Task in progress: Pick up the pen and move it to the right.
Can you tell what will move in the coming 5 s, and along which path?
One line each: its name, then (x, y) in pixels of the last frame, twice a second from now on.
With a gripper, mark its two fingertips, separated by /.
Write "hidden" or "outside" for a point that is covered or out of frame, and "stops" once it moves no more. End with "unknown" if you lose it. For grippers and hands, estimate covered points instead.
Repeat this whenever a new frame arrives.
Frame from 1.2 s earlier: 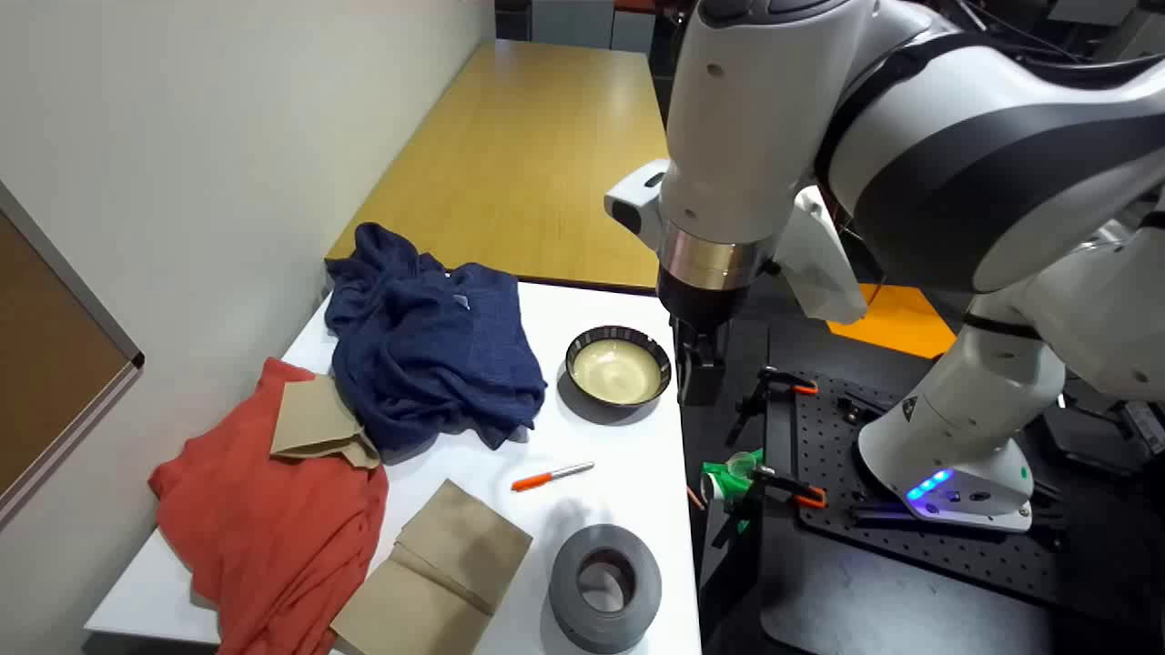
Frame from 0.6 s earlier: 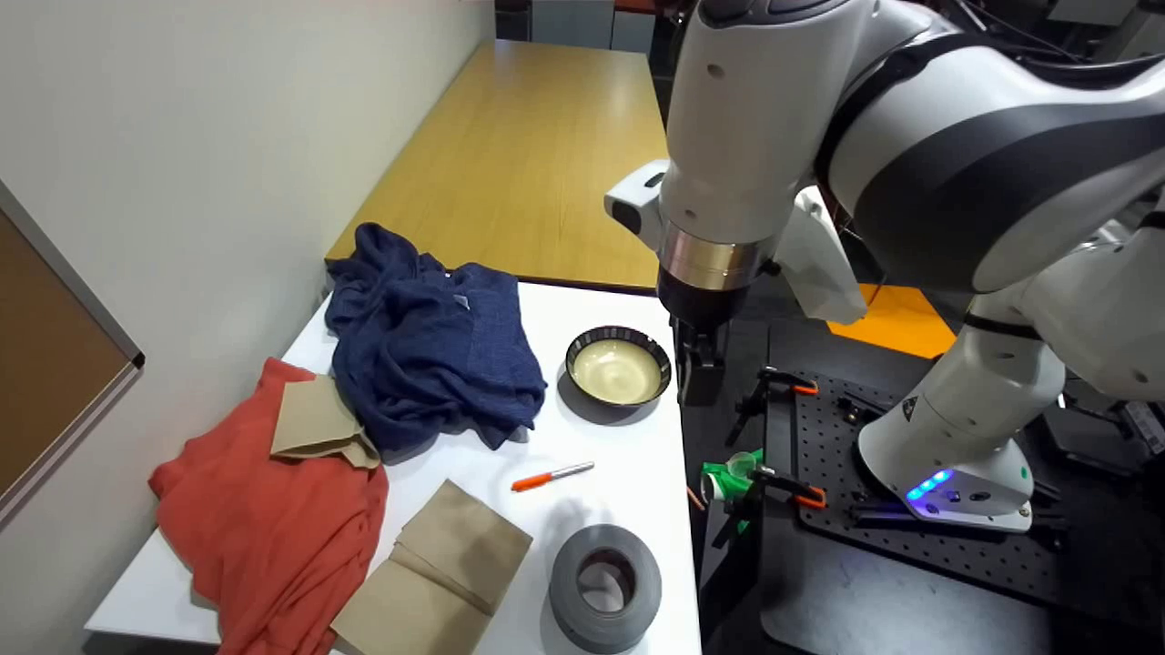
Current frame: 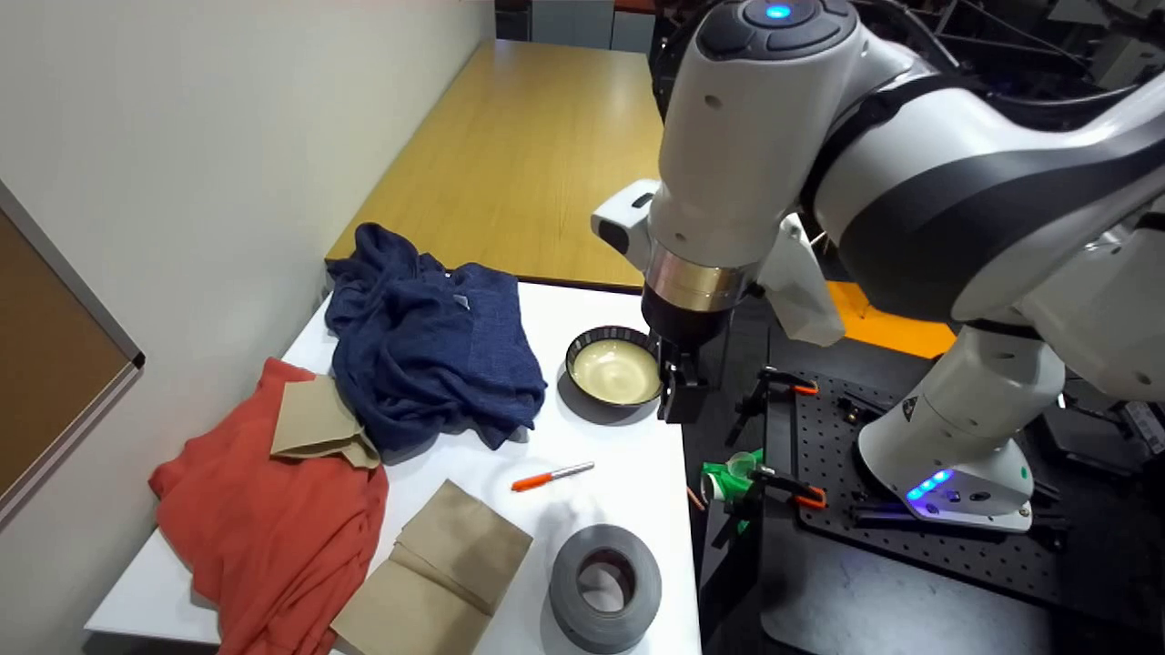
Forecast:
pen with orange cap: (552, 477) (552, 477) (552, 477) (552, 477) (552, 477) (552, 477) (552, 477) (552, 477) (550, 474) (545, 463) (544, 423)
gripper: (654, 342)/(665, 413) (603, 374)/(614, 440) (590, 397)/(604, 454) (586, 422)/(600, 475) (568, 431)/(581, 481) (555, 432)/(567, 479) (553, 444)/(564, 491) (554, 459)/(564, 501) (551, 470)/(555, 486) (548, 472)/(549, 479) (539, 426)/(538, 433)

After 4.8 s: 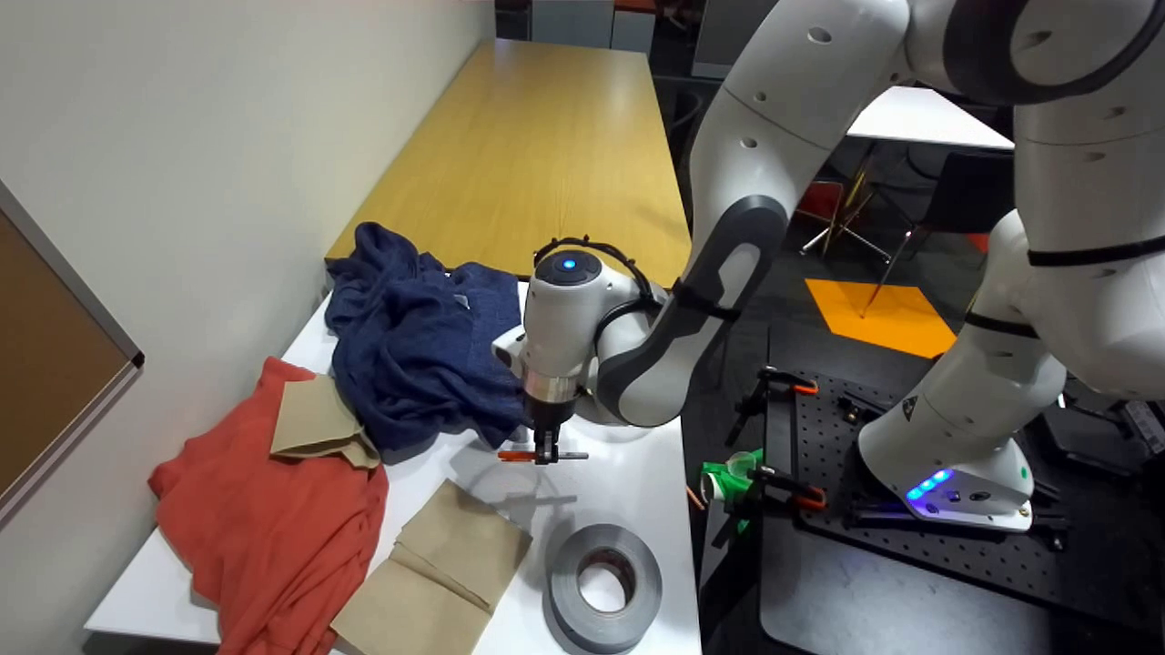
pen with orange cap: (542, 457) (548, 373) (561, 337) (566, 299) (566, 257) (573, 251) (583, 264) (586, 285) (584, 300) (581, 311) (579, 316)
gripper: (541, 453)/(541, 460) (544, 372)/(541, 378) (566, 317)/(561, 323) (563, 311)/(558, 317) (566, 252)/(560, 256) (579, 247)/(574, 251) (586, 260)/(581, 264) (586, 280)/(582, 284) (585, 295)/(581, 299) (583, 301)/(577, 307) (583, 280)/(562, 301)

